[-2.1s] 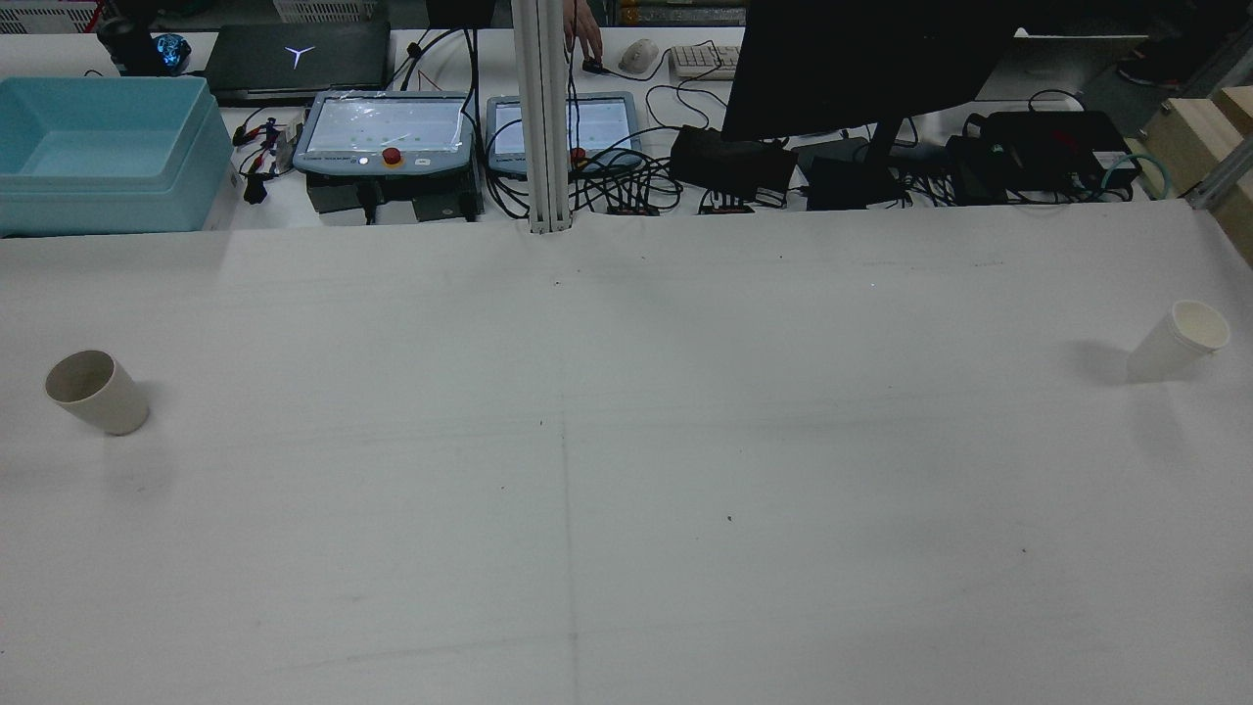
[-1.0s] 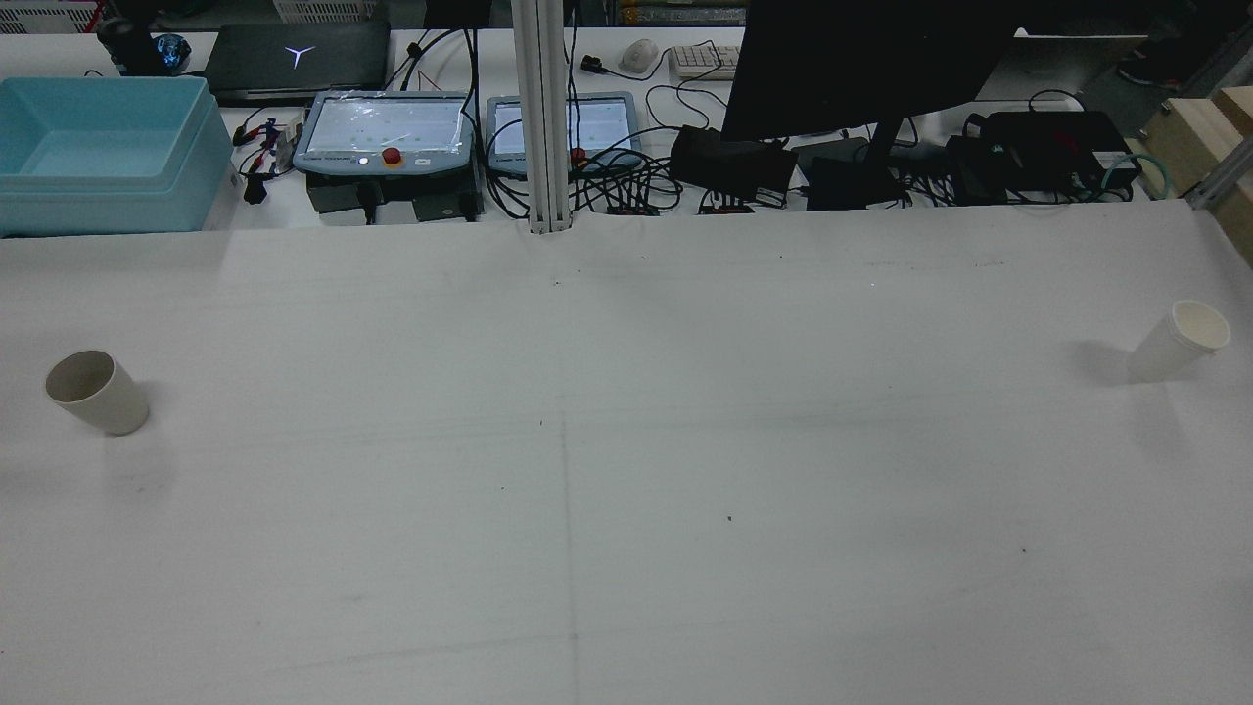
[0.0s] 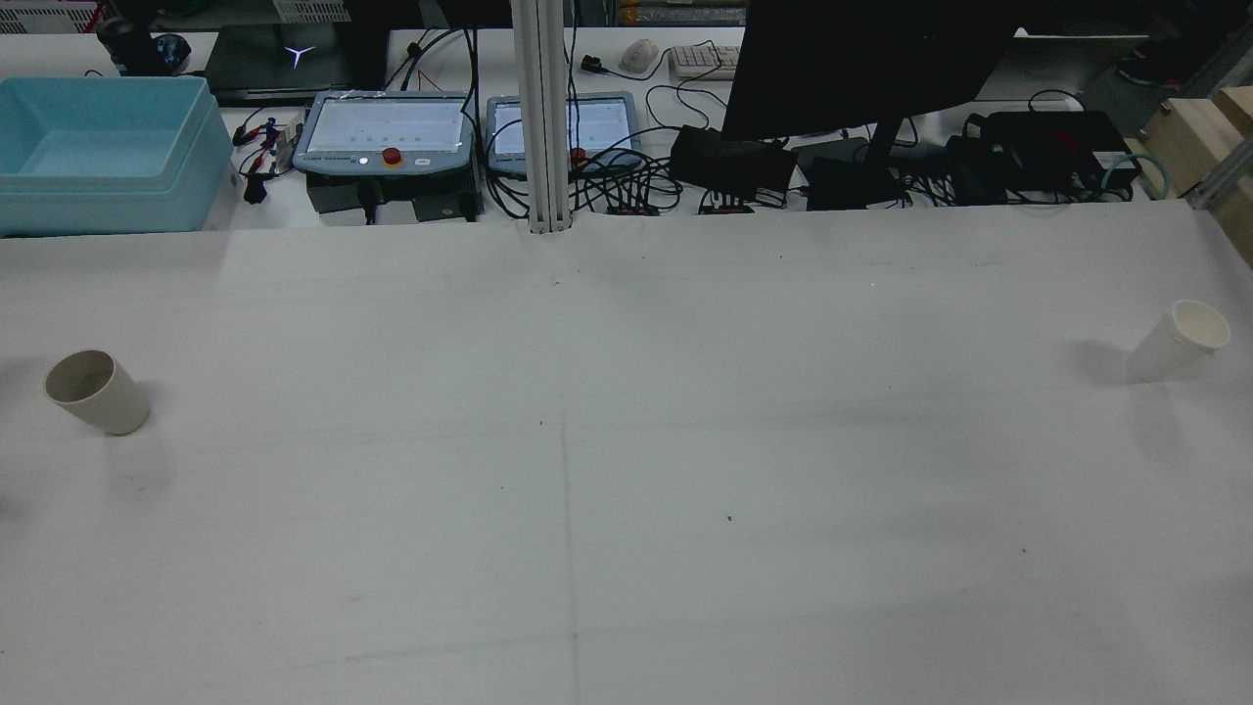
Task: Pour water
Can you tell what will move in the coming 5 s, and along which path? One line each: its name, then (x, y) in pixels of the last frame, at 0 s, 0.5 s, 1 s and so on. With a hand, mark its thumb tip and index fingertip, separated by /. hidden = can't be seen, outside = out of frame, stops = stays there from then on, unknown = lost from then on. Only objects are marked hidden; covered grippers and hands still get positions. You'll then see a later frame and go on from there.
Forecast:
beige paper cup: (98, 392) (98, 392) (98, 392) (98, 392) (98, 392) (97, 394) (96, 397) (99, 389) (114, 369) (128, 338) (126, 320)
left robot hand: outside outside outside (85, 469)/(117, 323) (101, 461)/(130, 316) (109, 455)/(130, 311) (121, 441)/(134, 305) (136, 418)/(142, 303) (151, 399)/(159, 289) (168, 364)/(173, 255) (169, 343)/(170, 236)

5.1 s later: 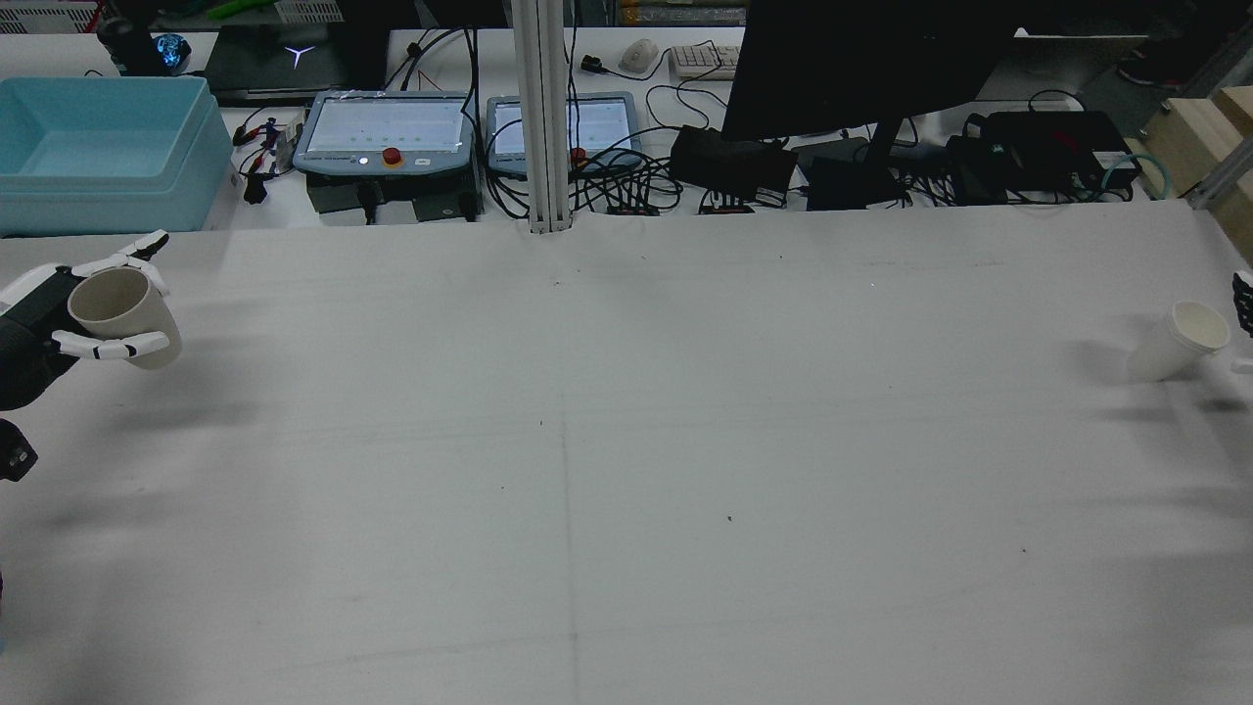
beige paper cup: (123, 317) (121, 317) (119, 317) (117, 317) (114, 315) (141, 311) (278, 319) (434, 346) (556, 365) (624, 344) (641, 331)
white paper cup: (1179, 341) (1176, 340) (1174, 339) (1172, 339) (1189, 342) (1211, 300) (1198, 173) (1135, 73) (979, 73) (797, 183) (729, 259)
left robot hand: (166, 339)/(166, 233) (164, 339)/(162, 233) (161, 339)/(159, 234) (158, 338)/(158, 237) (155, 335)/(153, 232) (181, 332)/(180, 227) (315, 347)/(316, 242) (468, 382)/(469, 278) (585, 404)/(582, 303) (647, 383)/(647, 285) (664, 370)/(663, 271)
right robot hand: (1231, 366)/(1235, 274) (1179, 372)/(1186, 280) (1143, 375)/(1149, 291) (1135, 371)/(1131, 310) (1157, 359)/(1153, 333) (1173, 319)/(1167, 287) (1147, 210)/(1137, 170) (1080, 125)/(1070, 80) (956, 140)/(957, 43) (803, 235)/(795, 136) (744, 300)/(730, 210)

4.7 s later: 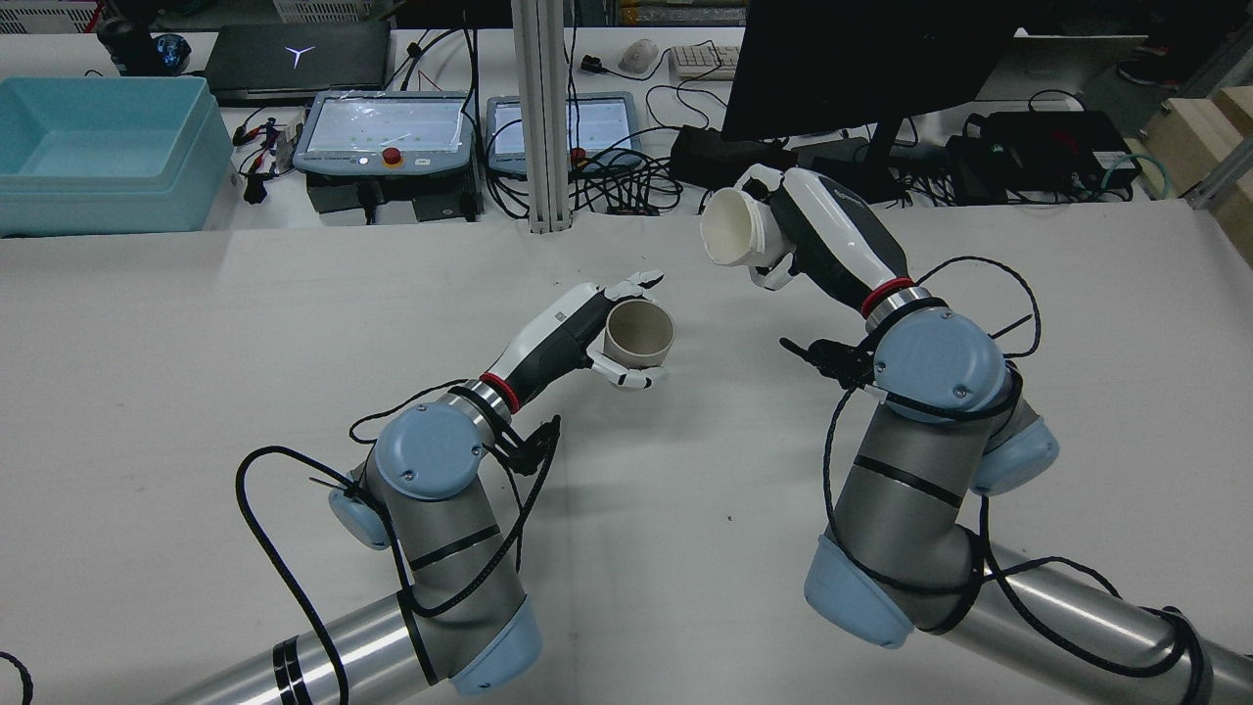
beige paper cup: (638, 335) (639, 327) (576, 307) (414, 295) (260, 297) (151, 319) (118, 346) (105, 364) stops
white paper cup: (740, 229) (737, 259) (901, 151) (1144, 121) hidden hidden hidden hidden hidden hidden hidden
left robot hand: (660, 374)/(662, 276) (662, 366)/(660, 267) (604, 343)/(601, 248) (446, 325)/(444, 230) (297, 321)/(293, 225) (192, 341)/(187, 243) (157, 368)/(152, 273) (142, 388)/(139, 293) (121, 401)/(129, 283) (88, 378)/(92, 256) (37, 349)/(35, 224)
right robot hand: (754, 272)/(740, 182) (750, 302)/(738, 210) (888, 206)/(886, 106) (1114, 174)/(1092, 104) outside outside outside outside outside outside outside

